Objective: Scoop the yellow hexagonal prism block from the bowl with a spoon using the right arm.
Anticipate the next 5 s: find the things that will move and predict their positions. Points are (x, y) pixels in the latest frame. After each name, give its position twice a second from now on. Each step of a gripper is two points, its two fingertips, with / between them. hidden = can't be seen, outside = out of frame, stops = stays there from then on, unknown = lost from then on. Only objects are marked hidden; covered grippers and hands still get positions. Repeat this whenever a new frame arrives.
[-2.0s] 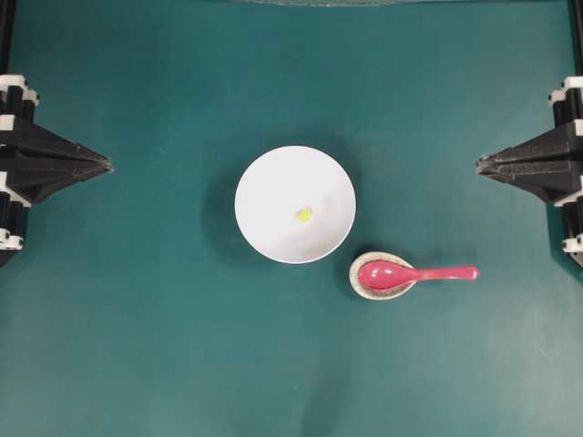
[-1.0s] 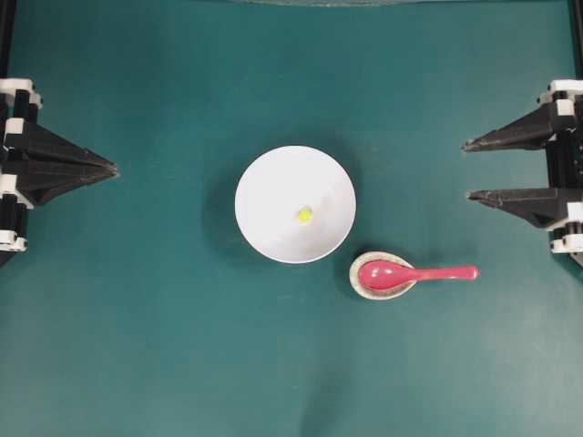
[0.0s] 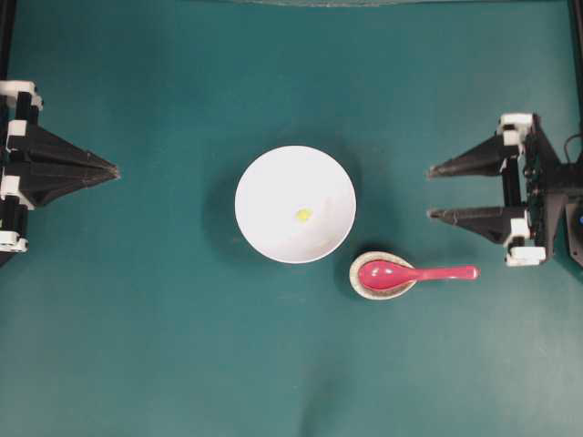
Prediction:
red spoon: (414, 275) (414, 275) (414, 275) (414, 275) (414, 275) (414, 275) (414, 273) (406, 256) (388, 219) (372, 190) (360, 187)
robot's right gripper: (440, 226)/(437, 163) (435, 263)/(429, 206) (420, 299)/(414, 245) (424, 297)/(422, 245) (426, 296)/(424, 244) (433, 293)/(430, 251) (435, 289)/(432, 258) (437, 275)/(435, 241) (424, 234)/(421, 198) (380, 196)/(381, 162) (357, 195)/(361, 165)

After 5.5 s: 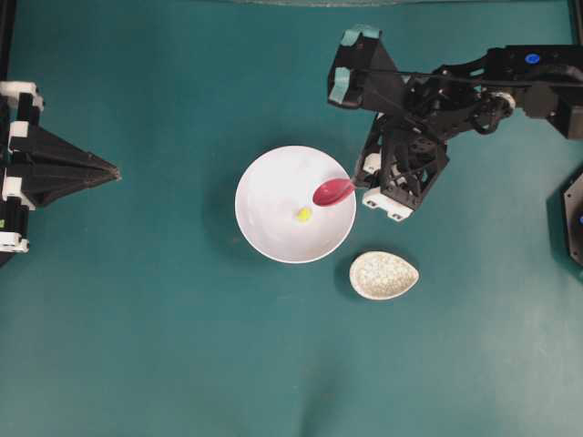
red spoon: (350, 184) (346, 191) (343, 197) (339, 204) (326, 203) (313, 203) (302, 204) (302, 206) (302, 208) (303, 203) (304, 198)
yellow hexagonal block: (303, 215) (302, 214) (300, 213) (299, 212) (285, 209) (270, 206) (258, 203) (255, 201) (270, 205) (269, 201) (269, 197)
robot's right gripper: (355, 191)/(363, 163) (350, 208)/(358, 179) (348, 213)/(355, 184) (337, 208)/(345, 180) (325, 207)/(333, 179) (315, 209)/(323, 181) (308, 211)/(316, 183) (310, 215)/(318, 188) (311, 219)/(318, 192) (311, 219)/(318, 192) (312, 212)/(319, 182)

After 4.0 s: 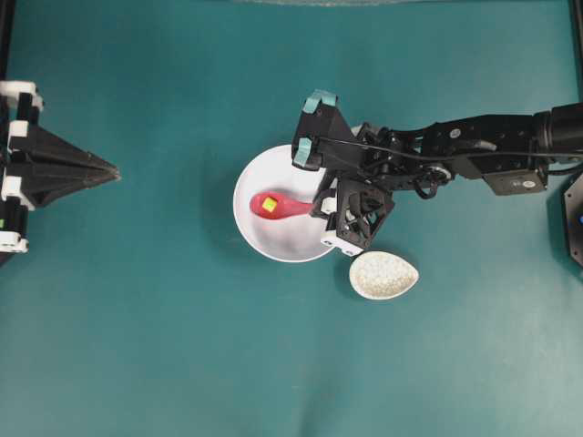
red spoon: (302, 208) (303, 203) (304, 198) (304, 191) (303, 182) (302, 173) stops
yellow hexagonal block: (270, 205) (269, 201) (269, 197) (268, 191) (265, 184) (263, 176) stops
robot's right gripper: (311, 219)/(318, 192) (311, 219)/(318, 192) (312, 212)/(319, 183) (317, 198)/(322, 165) (314, 185)/(319, 151) stops

